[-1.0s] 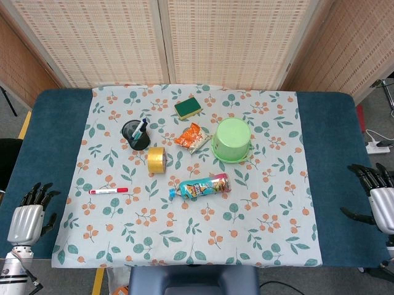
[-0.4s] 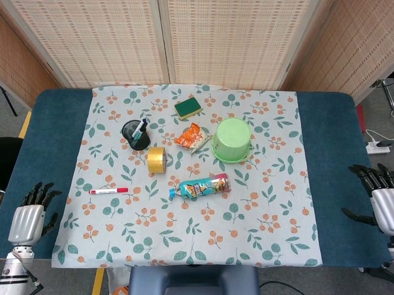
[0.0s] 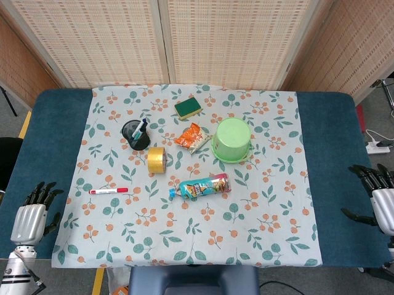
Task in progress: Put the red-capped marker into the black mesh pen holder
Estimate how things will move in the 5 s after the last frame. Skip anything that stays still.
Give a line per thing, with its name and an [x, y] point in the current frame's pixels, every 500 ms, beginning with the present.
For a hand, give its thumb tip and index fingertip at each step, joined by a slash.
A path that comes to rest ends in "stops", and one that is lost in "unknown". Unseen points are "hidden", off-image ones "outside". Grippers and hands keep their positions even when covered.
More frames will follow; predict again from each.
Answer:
red-capped marker: [108, 191] [108, 191] [108, 191] [108, 191] [108, 191] [108, 191] [107, 189] [101, 177] [100, 143] [125, 119] [140, 117]
left robot hand: [58, 213]/[63, 191] [89, 203]/[97, 184] [109, 197]/[115, 182] [111, 193]/[117, 179] [112, 194]/[118, 183] [113, 193]/[118, 185] [111, 190]/[115, 184] [104, 179]/[108, 172] [103, 146]/[105, 138] [127, 118]/[127, 110] [143, 117]/[142, 108]
right robot hand: [341, 209]/[348, 168] [338, 212]/[343, 171] [338, 212]/[343, 171] [337, 210]/[342, 172] [337, 210]/[341, 173] [339, 210]/[343, 173] [340, 210]/[343, 174] [339, 209]/[342, 175] [342, 207]/[346, 173] [345, 205]/[350, 171] [345, 204]/[350, 170]

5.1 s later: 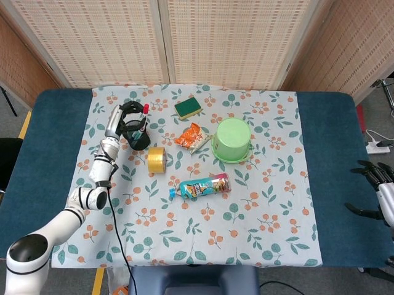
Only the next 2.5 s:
red-capped marker: [142, 119] [139, 129] stops
left robot hand: [145, 119]/[144, 110] [141, 128]/[142, 120] [135, 125]/[130, 94] [98, 136]/[99, 106] [60, 196]/[66, 173] [41, 218]/[46, 196]
right robot hand: [345, 204]/[350, 170] [340, 205]/[343, 171] [339, 205]/[343, 171] [336, 209]/[338, 176] [330, 214]/[330, 180] [326, 216]/[326, 183]

